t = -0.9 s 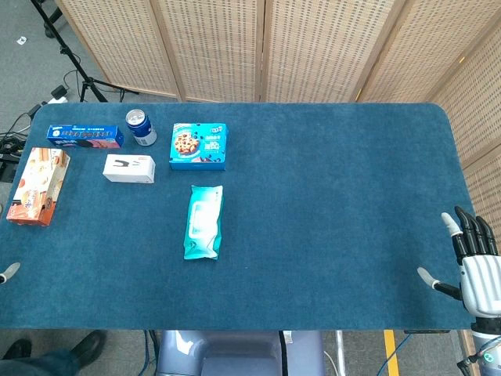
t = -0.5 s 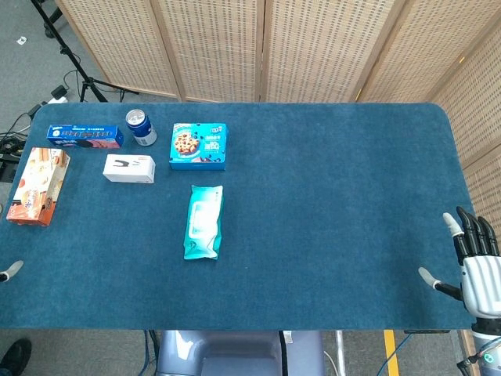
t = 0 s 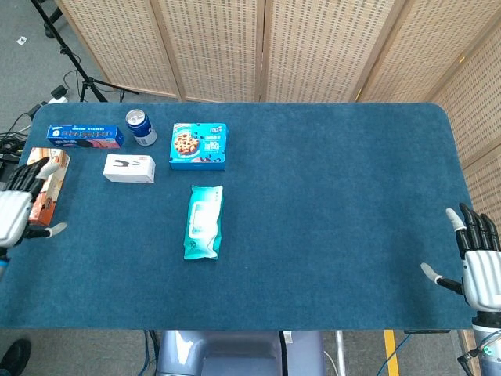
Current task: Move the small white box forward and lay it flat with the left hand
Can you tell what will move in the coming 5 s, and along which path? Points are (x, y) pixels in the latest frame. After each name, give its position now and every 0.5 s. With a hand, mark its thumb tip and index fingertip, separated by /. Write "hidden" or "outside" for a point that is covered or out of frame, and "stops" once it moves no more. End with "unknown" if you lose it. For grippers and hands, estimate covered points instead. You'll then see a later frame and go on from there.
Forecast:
small white box: (129, 168) (129, 168) (129, 168) (129, 173) (119, 171) (106, 192) (89, 212) (95, 226) (98, 230) (98, 230) (101, 224)
left hand: (67, 224)/(59, 164) (112, 188)/(119, 136) (129, 188)/(139, 142) (136, 189)/(142, 156) (115, 189)/(128, 156) (102, 207)/(116, 177) (84, 226)/(95, 195) (91, 239)/(102, 205) (96, 248)/(112, 197) (106, 249)/(119, 216) (112, 240)/(118, 211)
right hand: (422, 264)/(448, 209) (428, 256)/(455, 202) (434, 253)/(462, 200) (434, 253)/(463, 200) (431, 256)/(460, 202) (431, 258)/(461, 203) (432, 259)/(463, 204) (434, 260)/(466, 204) stops

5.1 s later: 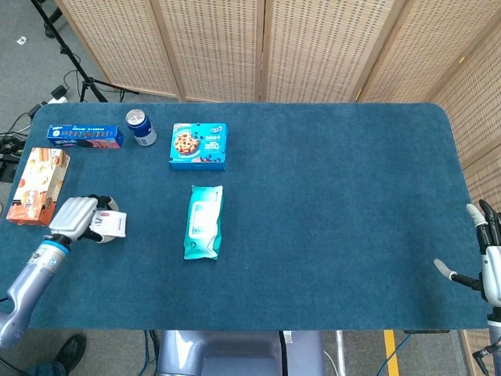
small white box: (102, 222) (124, 220) (140, 230) (135, 221) (133, 223) (133, 223) (132, 224) (133, 225) (142, 221) (145, 229) (143, 236)
left hand: (114, 237)/(118, 209) (129, 232)/(130, 204) (137, 242)/(139, 209) (132, 246)/(127, 189) (123, 250)/(124, 192) (119, 246)/(139, 193) (119, 242)/(143, 197) (121, 239)/(135, 209) (128, 235)/(132, 206) (131, 243)/(132, 213) (131, 249)/(130, 204)

